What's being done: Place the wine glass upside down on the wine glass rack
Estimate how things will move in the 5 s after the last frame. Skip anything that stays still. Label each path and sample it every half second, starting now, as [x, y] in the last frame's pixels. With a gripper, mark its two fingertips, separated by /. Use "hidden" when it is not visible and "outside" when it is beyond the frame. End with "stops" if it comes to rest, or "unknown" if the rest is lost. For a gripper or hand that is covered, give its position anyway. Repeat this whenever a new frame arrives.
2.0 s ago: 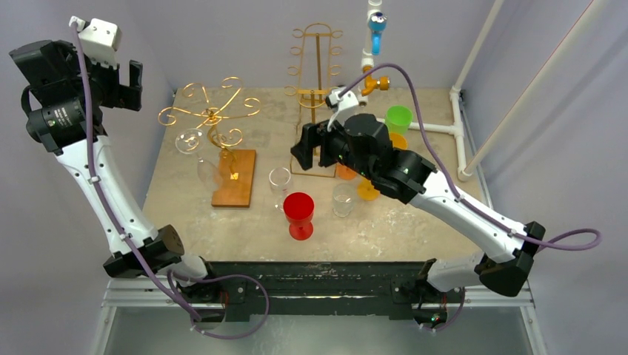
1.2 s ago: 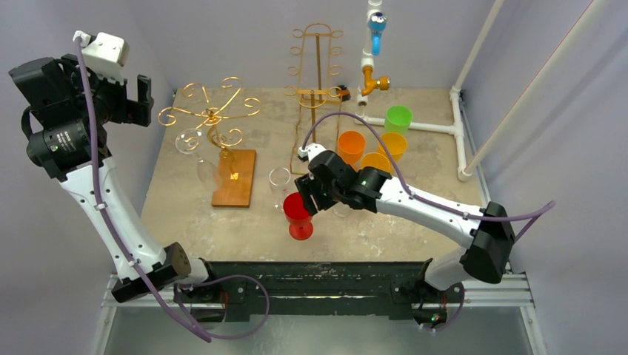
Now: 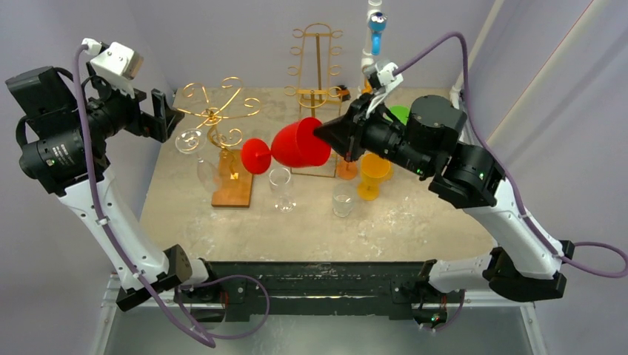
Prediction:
red wine glass: [290, 146] [249, 110] [248, 104] [247, 99] [245, 93] [244, 107] [242, 122] [238, 135] [238, 143] [252, 140] [264, 136]
robot's left gripper: [145, 92]/[183, 111] [175, 100]/[205, 122] [195, 99]/[213, 112] [212, 86]/[232, 103] [218, 89]/[222, 93] [207, 72]/[209, 74] [200, 62]/[203, 65] [207, 87]/[209, 89] [215, 98]/[217, 100] [204, 81]/[224, 114] [178, 64]/[216, 106]
robot's right gripper: [316, 127]/[316, 127] [279, 95]/[279, 95] [277, 84]/[277, 84] [280, 71]/[281, 70] [273, 83]/[274, 82] [262, 124]/[289, 103] [296, 143]/[317, 111] [256, 158]/[269, 129] [240, 173]/[248, 144] [236, 173]/[243, 150] [257, 162]/[271, 142]

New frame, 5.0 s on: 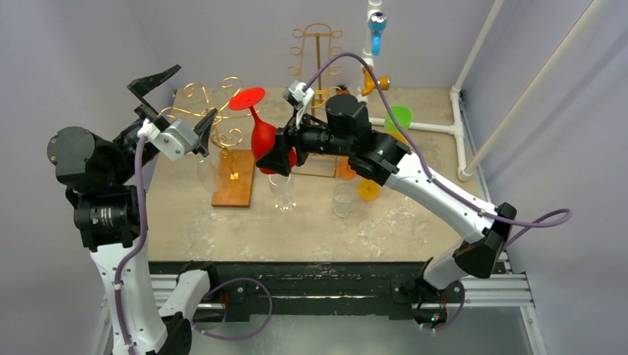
red wine glass: [265, 136] [259, 135] [253, 135] [244, 141] [238, 148] [239, 153] [242, 157] [243, 158] [244, 155] stops
robot's left gripper: [179, 64]/[216, 107] [146, 48]/[196, 83] [142, 48]/[192, 79] [142, 50]/[192, 79] [144, 52]/[192, 81] [144, 54]/[192, 83] [145, 57]/[193, 84] stops
robot's right gripper: [257, 162]/[271, 142] [252, 160]/[267, 143] [250, 157]/[265, 141] [239, 170]/[253, 152] [237, 173]/[250, 155] [237, 178]/[249, 159] [238, 180]/[250, 160] [242, 181]/[254, 162] [242, 178]/[253, 158] stops

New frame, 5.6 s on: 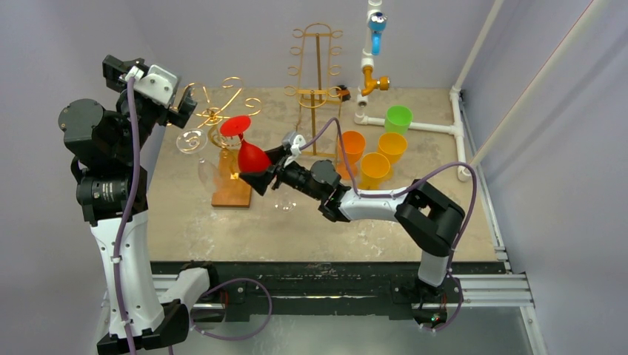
robot's left gripper: [142, 59]/[189, 85] [142, 61]/[189, 86] [136, 66]/[181, 87] [136, 74]/[173, 92] [144, 89]/[161, 99] [142, 101]/[155, 110] [144, 106]/[156, 115] [148, 105]/[158, 111] [150, 96]/[161, 103] [135, 80]/[167, 100] [132, 90]/[164, 118]
robot's right gripper: [241, 173]/[255, 155] [241, 176]/[258, 157] [254, 161]/[272, 140] [254, 100]/[272, 90] [251, 103]/[269, 96] [254, 95]/[269, 91] [250, 100]/[261, 97] [252, 102]/[256, 101] stops

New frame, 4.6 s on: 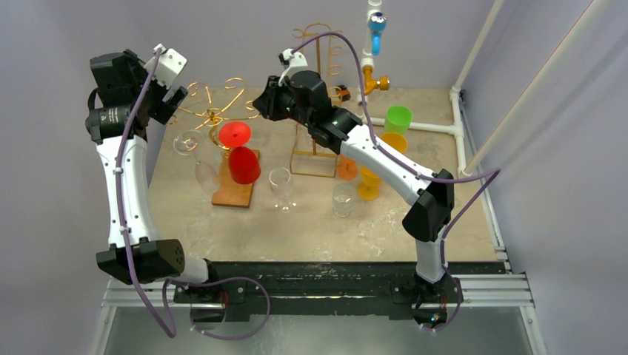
red wine glass: [240, 156] [242, 156] [242, 156] [241, 156] [239, 157] [237, 157] [233, 157] [232, 158] stops
clear champagne flute: [199, 165] [200, 164] [199, 165] [199, 165] [197, 163] [196, 161] [196, 158] [195, 156] [191, 154] stops
robot's left gripper: [131, 80]/[166, 103] [133, 90]/[164, 120] [134, 89]/[164, 119] [129, 81]/[163, 111] [142, 99]/[170, 130] [144, 94]/[172, 121] [142, 87]/[170, 114] [141, 84]/[169, 113] [129, 77]/[158, 107] [93, 52]/[131, 82] [134, 32]/[175, 57]

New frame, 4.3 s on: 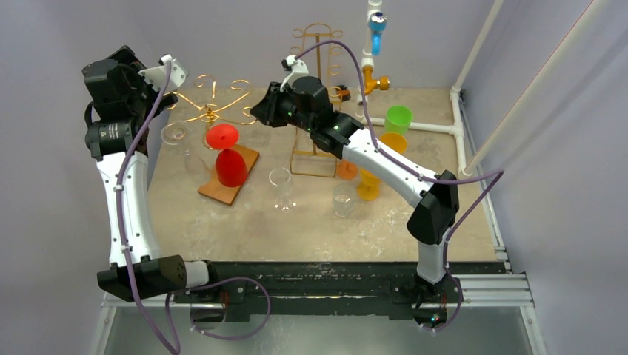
red wine glass: [228, 158] [228, 158] [228, 158] [228, 158] [230, 159] [232, 160] [228, 159] [223, 158] [219, 157] [212, 155] [208, 151]
clear champagne flute: [188, 154] [188, 153] [188, 153] [189, 152] [193, 153] [196, 153] [194, 149] [190, 144] [187, 139] [184, 133] [181, 129]
robot's left gripper: [109, 65]/[142, 96] [93, 14]/[141, 42] [180, 76]/[211, 94] [210, 76]/[237, 94] [211, 75]/[236, 92] [215, 82]/[232, 92] [217, 82]/[223, 86] [222, 82]/[226, 85] [228, 80]/[231, 83] [233, 79]/[236, 81] [233, 76]/[237, 80]
robot's right gripper: [251, 112]/[255, 112] [251, 112]/[255, 112] [252, 112]/[255, 111] [250, 112]/[254, 112] [255, 114]/[258, 114] [256, 115]/[259, 115] [255, 115]/[259, 115] [251, 118]/[255, 118] [248, 122]/[252, 122] [242, 126]/[248, 126] [235, 150]/[245, 149]

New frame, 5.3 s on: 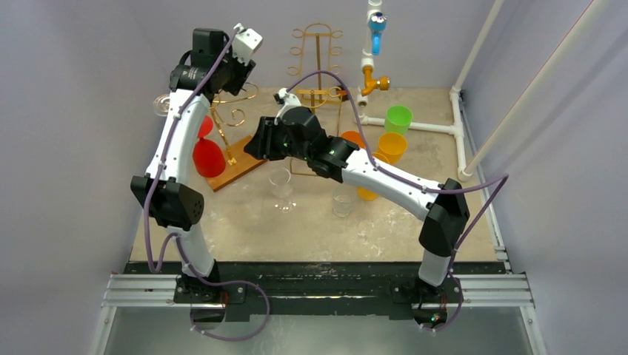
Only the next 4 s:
clear wine glass: [282, 187] [282, 187] [282, 187] [284, 188] [286, 189] [284, 180] [292, 141] [293, 114] [286, 117]
robot's left gripper: [229, 74]/[241, 83] [213, 61]/[241, 81] [212, 59]/[234, 75] [190, 54]/[220, 76] [183, 58]/[219, 84] [189, 69]/[222, 95] [204, 86]/[231, 110] [230, 113]/[254, 140] [241, 109]/[256, 123]
robot's right gripper: [245, 148]/[257, 147] [260, 142]/[274, 140] [274, 156]/[288, 153] [286, 172]/[300, 168] [288, 174]/[297, 172] [295, 175]/[296, 174] [309, 130]/[311, 129] [316, 102]/[318, 102] [307, 107]/[309, 107]

